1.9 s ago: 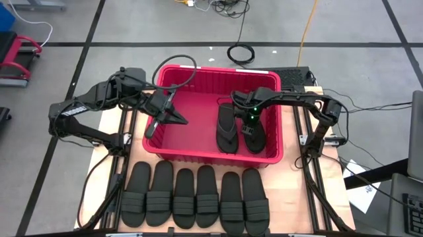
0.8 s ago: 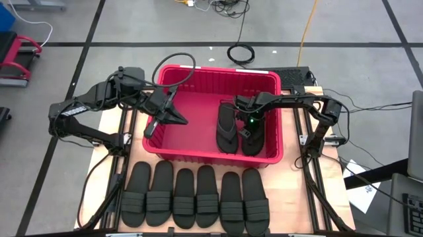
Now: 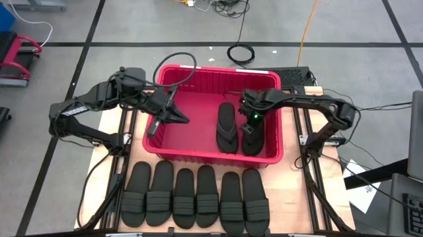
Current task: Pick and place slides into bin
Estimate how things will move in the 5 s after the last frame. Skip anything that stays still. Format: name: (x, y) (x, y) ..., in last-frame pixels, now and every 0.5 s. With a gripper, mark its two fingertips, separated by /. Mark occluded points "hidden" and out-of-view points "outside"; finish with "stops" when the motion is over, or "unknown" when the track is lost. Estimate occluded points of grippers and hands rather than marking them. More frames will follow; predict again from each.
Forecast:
robot's left gripper: (190, 120)/(189, 121) (223, 109)/(223, 110) (237, 123)/(237, 124) (225, 109)/(225, 120) (218, 115)/(214, 124) (218, 120)/(216, 126) (217, 97)/(216, 102) (196, 89)/(196, 90) (194, 95)/(194, 96) (193, 98)/(193, 98) (191, 105)/(191, 105)
robot's right gripper: (242, 133)/(246, 129) (243, 112)/(243, 112) (254, 112)/(254, 112) (259, 117)/(259, 115) (254, 121)/(254, 115) (248, 124)/(248, 120) (244, 125)/(244, 120) (240, 108)/(241, 102) (252, 115)/(251, 110) (239, 122)/(236, 114) (235, 130)/(231, 123)

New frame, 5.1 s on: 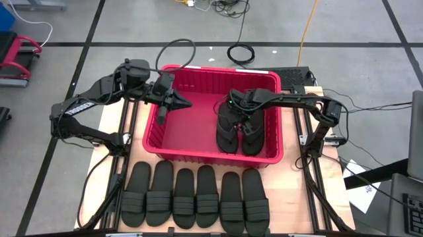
robot's left gripper: (191, 105)/(191, 105) (191, 105)/(191, 106) (191, 105)/(191, 106) (191, 105)/(191, 105) (191, 105)/(191, 106) (191, 106)/(191, 106) (182, 103)/(182, 103) (151, 99)/(151, 99) (147, 102)/(147, 102) (156, 95)/(156, 95) (155, 99)/(155, 100)
robot's right gripper: (234, 131)/(230, 124) (233, 137)/(230, 132) (244, 138)/(244, 138) (245, 137)/(245, 137) (243, 136)/(241, 134) (240, 128)/(238, 123) (236, 115)/(236, 115) (256, 115)/(256, 115) (268, 150)/(268, 150) (288, 183)/(288, 183) (274, 204)/(274, 204)

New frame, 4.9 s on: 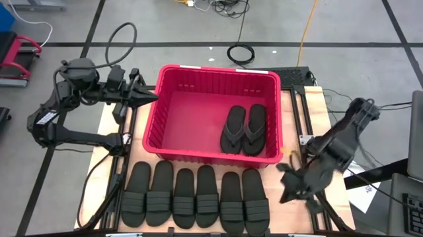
black slide sandal: (255, 202) (255, 202) (255, 202) (255, 202) (255, 202) (255, 202) (255, 202) (255, 202) (257, 204) (258, 206) (257, 212)
robot's left gripper: (158, 98)/(157, 98) (149, 101)/(149, 102) (147, 107)/(146, 108) stops
robot's right gripper: (281, 203)/(281, 203) (259, 202)/(258, 198) (261, 210)/(259, 201) (260, 212)/(258, 204) (261, 202)/(260, 193) (260, 202)/(259, 193) (257, 204)/(256, 195) (260, 212)/(257, 203) (262, 214)/(260, 206) (262, 211)/(261, 210) (258, 222)/(258, 222)

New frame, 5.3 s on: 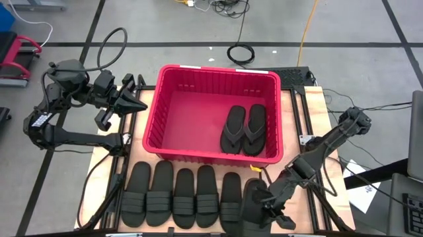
black slide sandal: (255, 215) (245, 190) (253, 132) (245, 109) (218, 102) (208, 117) (210, 126) (211, 128) (209, 128) (208, 128) (211, 126)
robot's left gripper: (147, 107)/(146, 108) (146, 109)/(145, 110) (146, 110)/(146, 111) (153, 102)/(153, 103) (157, 101)/(157, 103) (157, 105)/(156, 106) stops
robot's right gripper: (261, 228)/(261, 228) (252, 199)/(252, 199) (255, 141)/(255, 141) (249, 108)/(249, 108) (223, 103)/(223, 103) (210, 116)/(210, 116) (209, 125)/(209, 125) (213, 128)/(213, 128) (205, 123)/(205, 123) (212, 128)/(212, 128) (220, 126)/(220, 126)

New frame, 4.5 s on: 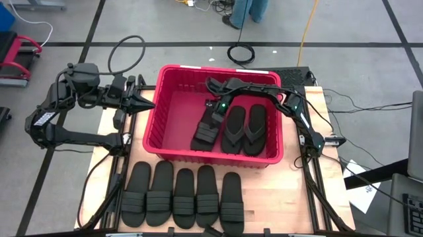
pink plastic bin: (213, 115) (214, 115) (216, 117) (221, 123) (225, 123) (225, 123) (225, 123) (225, 123) (225, 123) (226, 121) (230, 116)
black flip-flop: (255, 130) (255, 130) (257, 133) (261, 143) (264, 144) (264, 144) (264, 144) (264, 144) (264, 144) (265, 140) (267, 129)
black flip-flop: (233, 130) (234, 131) (236, 133) (239, 140) (243, 142) (243, 142) (243, 142) (243, 142) (243, 142) (244, 139) (247, 131)
black slide sandal: (208, 128) (211, 126) (215, 127) (217, 135) (219, 135) (219, 135) (219, 135) (219, 135) (219, 135) (220, 133) (223, 130)
robot's left gripper: (155, 106)/(154, 106) (155, 106)/(154, 106) (155, 106)/(155, 106) (155, 106)/(155, 106) (155, 106)/(154, 107) (157, 109)/(157, 110) (168, 108)/(168, 109) stops
robot's right gripper: (212, 128)/(212, 128) (220, 126)/(220, 126) (218, 125)/(218, 125) (224, 135)/(224, 135) (223, 131)/(223, 129) (216, 96)/(217, 93) (239, 94)/(239, 94) (255, 106)/(255, 106) (279, 105)/(279, 105) (287, 93)/(287, 93) (276, 86)/(276, 86)

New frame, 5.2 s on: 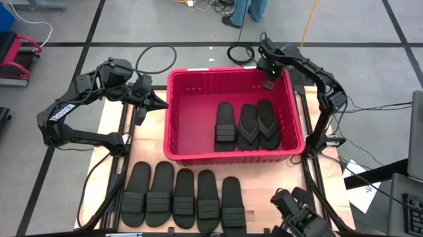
pink plastic bin: (232, 115) (232, 115) (232, 115) (232, 115) (232, 115) (232, 115) (232, 115) (231, 115) (218, 115) stops
black flip-flop: (268, 124) (268, 124) (268, 124) (268, 124) (268, 124) (268, 124) (268, 124) (267, 124) (256, 126) stops
black flip-flop: (249, 128) (249, 128) (249, 128) (249, 128) (249, 128) (249, 128) (249, 128) (248, 128) (237, 128) stops
black slide sandal: (225, 128) (225, 128) (225, 128) (225, 128) (225, 128) (225, 128) (225, 128) (224, 128) (213, 127) stops
robot's left gripper: (168, 106)/(168, 107) (165, 107)/(165, 108) (149, 100)/(149, 100) (146, 110)/(146, 110) (143, 115)/(143, 115) (154, 110)/(154, 110) (158, 110)/(158, 110) (158, 108)/(158, 109) (158, 109)/(158, 109) (157, 112)/(157, 112) (155, 115)/(155, 115)
robot's right gripper: (272, 78)/(272, 78) (262, 76)/(262, 76) (264, 105)/(264, 105) (259, 159)/(259, 159) (273, 157)/(273, 157) (287, 124)/(287, 124) (298, 113)/(298, 113) (296, 118)/(296, 118) (282, 120)/(282, 120) (283, 113)/(283, 113) (275, 125)/(275, 125)

